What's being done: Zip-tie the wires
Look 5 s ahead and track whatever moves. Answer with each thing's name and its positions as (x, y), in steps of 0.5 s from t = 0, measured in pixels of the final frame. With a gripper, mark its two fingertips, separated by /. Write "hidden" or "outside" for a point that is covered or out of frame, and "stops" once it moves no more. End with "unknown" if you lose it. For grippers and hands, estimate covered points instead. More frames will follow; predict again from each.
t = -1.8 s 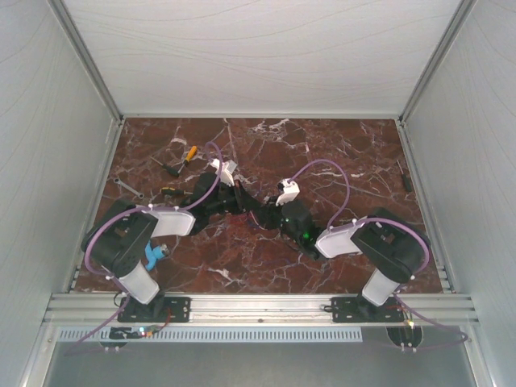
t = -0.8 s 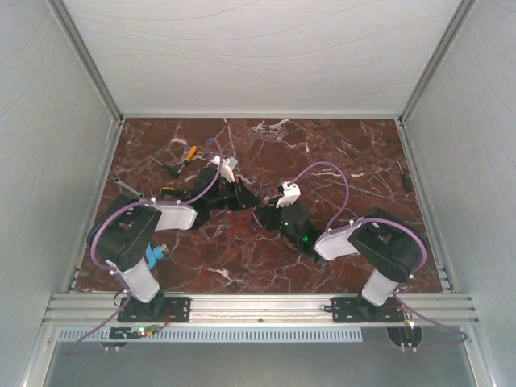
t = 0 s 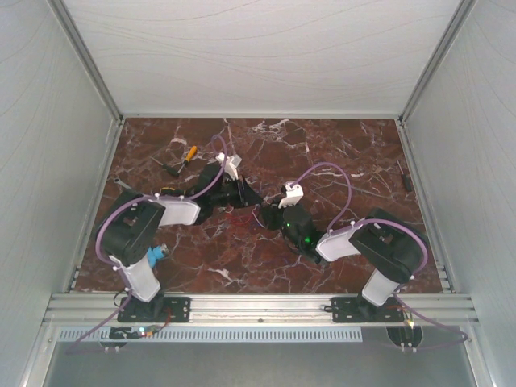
bundle of colored wires: (248, 210) (248, 209) (247, 206) (245, 204) (244, 201) (244, 201) (243, 201) stops
black zip tie: (261, 205) (260, 204) (259, 202) (256, 201) (255, 199) (255, 199) (255, 198) (254, 197) (254, 196) (251, 193) (247, 190)
robot's left gripper: (261, 198)/(261, 198) (258, 196)/(259, 196) (250, 191)/(251, 191) (255, 192)/(255, 192) (256, 194)/(257, 194) (256, 193)/(257, 193) (253, 192)/(254, 192) (255, 190)/(255, 190) (251, 186)/(251, 186) (243, 180)/(244, 180) (238, 175)/(238, 175)
robot's right gripper: (260, 209)/(262, 209) (261, 211)/(263, 211) (254, 212)/(267, 209) (253, 204)/(265, 201) (249, 201)/(258, 198) (251, 199)/(253, 199) (252, 200)/(253, 199) (253, 199)/(255, 199) (255, 203)/(256, 202) stops

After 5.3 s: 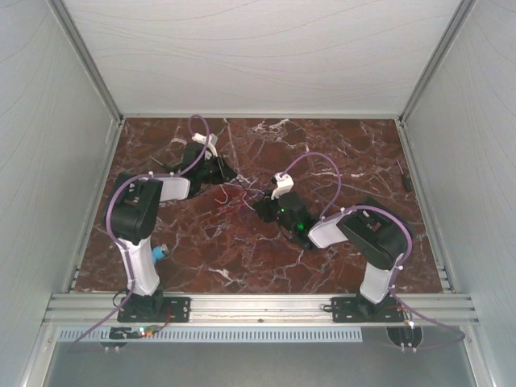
robot's left gripper: (235, 174)/(235, 174) (233, 170)/(233, 170) (234, 167)/(234, 167) (226, 156)/(234, 155) (217, 141)/(238, 140) (184, 115)/(212, 119) (168, 192)/(196, 196) (166, 194)/(194, 197) (163, 184)/(190, 186) (163, 180)/(188, 182) (163, 181)/(188, 182)
robot's right gripper: (254, 205)/(255, 205) (254, 209)/(256, 208) (255, 208)/(257, 208) (248, 215)/(261, 211) (244, 199)/(264, 191) (268, 152)/(297, 140) (329, 174)/(359, 171) (334, 191)/(363, 191) (334, 187)/(361, 185) stops

